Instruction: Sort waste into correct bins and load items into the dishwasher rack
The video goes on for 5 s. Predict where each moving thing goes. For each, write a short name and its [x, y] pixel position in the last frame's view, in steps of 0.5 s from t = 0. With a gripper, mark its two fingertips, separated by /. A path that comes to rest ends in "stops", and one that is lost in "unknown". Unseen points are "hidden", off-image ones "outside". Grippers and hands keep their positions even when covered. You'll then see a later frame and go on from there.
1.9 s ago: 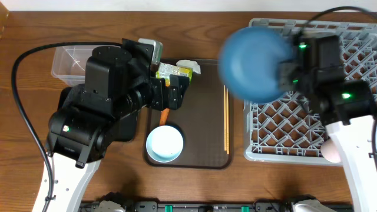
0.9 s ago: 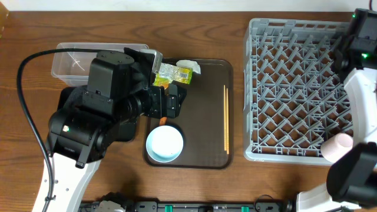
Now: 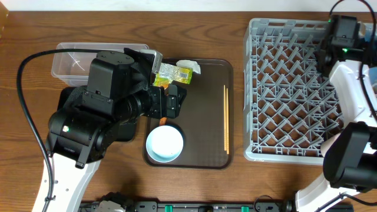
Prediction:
dark blue plate: [371, 62] [348, 62] [327, 68] [319, 71] stops
robot's left gripper: [153, 85]/[186, 92] [153, 86]/[185, 92] [153, 86]/[185, 92] [146, 94]/[179, 98] [141, 132]/[164, 132] [162, 143]/[180, 146] [175, 151]/[185, 155] [181, 155]/[186, 156] [182, 156]/[183, 157] [185, 150]/[186, 150] [186, 146]/[187, 146]
robot's right gripper: [356, 64]/outside [325, 63]/[357, 52] [328, 52]/[367, 45] [273, 67]/[308, 64] [257, 77]/[287, 77] [257, 78]/[284, 79] stops

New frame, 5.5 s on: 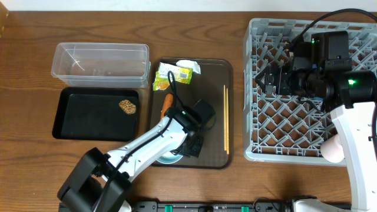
light blue bowl: [168, 145] [168, 149] [168, 149] [168, 150] [169, 146] [173, 141] [177, 138] [178, 139] hidden hidden [130, 113]
white rice: [168, 145] [168, 149] [168, 149] [168, 150] [169, 146] [173, 141] [177, 138] [178, 139] hidden hidden [129, 115]
robot's left gripper: [187, 151]/[188, 152] [186, 156]/[187, 156] [183, 159]/[189, 160] [185, 158]/[185, 158] [188, 151]/[188, 151] [191, 145]/[192, 145] [194, 142]/[197, 142] [196, 143]/[197, 143] [193, 134]/[193, 134] [177, 126]/[177, 126] [145, 106]/[146, 106]

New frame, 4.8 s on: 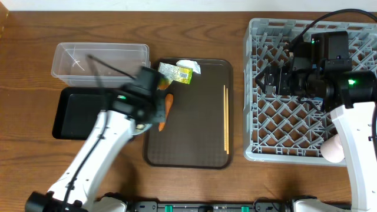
light blue bowl: [135, 117] [122, 108] [115, 105] [114, 105] [114, 105] [112, 105] [106, 104] [108, 106] [110, 105] [107, 100] [105, 99]
white rice: [135, 117] [120, 112] [108, 121] [110, 122] stops
robot's left gripper: [154, 112]/[155, 112] [133, 99]/[134, 99] [117, 99]/[117, 99] [115, 100]/[115, 100] [115, 100]/[115, 100] [113, 100]/[113, 100] [105, 99]/[105, 99] [106, 99]/[106, 99] [111, 98]/[111, 98] [105, 93]/[105, 93] [106, 95]/[106, 95]

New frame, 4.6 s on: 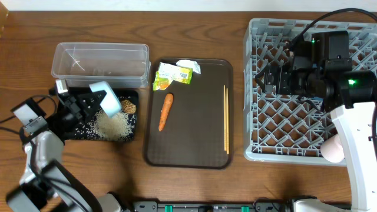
light blue bowl: [106, 99] [105, 99] [108, 104] [114, 108] [116, 107] [117, 107] [127, 109] [143, 113] [159, 117] [183, 130] [195, 137]
robot's left gripper: [104, 92]/[104, 92] [105, 95]/[105, 95] [106, 98]/[106, 98] [111, 102]/[111, 102] [111, 103]/[111, 103] [111, 104]/[112, 104] [112, 104]/[112, 104] [112, 104]/[112, 103] [155, 109]/[155, 109] [183, 129]/[183, 129] [182, 133]/[187, 135]

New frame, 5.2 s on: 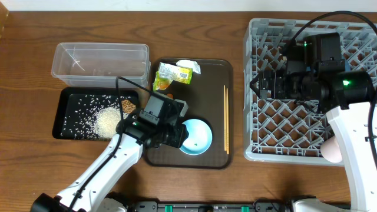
light blue bowl: [195, 137] [195, 137] [194, 137] [194, 136] [205, 121] [229, 86] [254, 51] [267, 53] [272, 80] [271, 92] [266, 94]
robot's left gripper: [181, 133]/[188, 135] [196, 147]/[204, 154] [208, 141]/[216, 149] [208, 143]/[215, 148] [212, 137]/[213, 138] [223, 111]/[223, 111] [264, 45]/[264, 45] [279, 59]/[280, 59] [288, 82]/[289, 82] [263, 70]/[268, 65] [240, 59]/[244, 53]
robot's right gripper: [252, 84]/[280, 85] [252, 81]/[280, 82] [252, 80]/[280, 81] [252, 80]/[280, 81] [252, 82]/[280, 83] [267, 77]/[297, 81] [308, 81]/[338, 97] [308, 84]/[337, 100] stops

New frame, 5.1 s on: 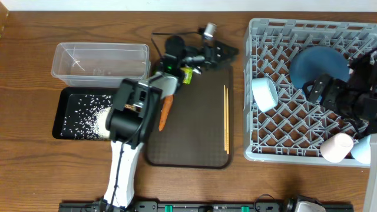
orange carrot: [166, 111] [166, 111] [166, 111] [166, 111] [166, 112] [164, 116] [136, 120] [119, 117] stops
robot's left gripper: [233, 54]/[236, 49] [203, 49]/[215, 36] [160, 97]/[186, 100] [160, 112]/[178, 116] [162, 112]/[176, 115] [165, 118]/[168, 119] [134, 124]/[138, 124] [112, 116]/[117, 112] [113, 117]/[121, 110] [148, 66]/[168, 69] [163, 67]/[185, 75]
robot's right gripper: [304, 87]/[334, 101] [283, 82]/[313, 88] [276, 80]/[307, 85] [277, 78]/[308, 83] [276, 79]/[308, 84] [276, 81]/[307, 87] [276, 80]/[308, 85] [276, 80]/[308, 85] [276, 81]/[307, 86] [276, 81]/[308, 86] [276, 83]/[307, 89]

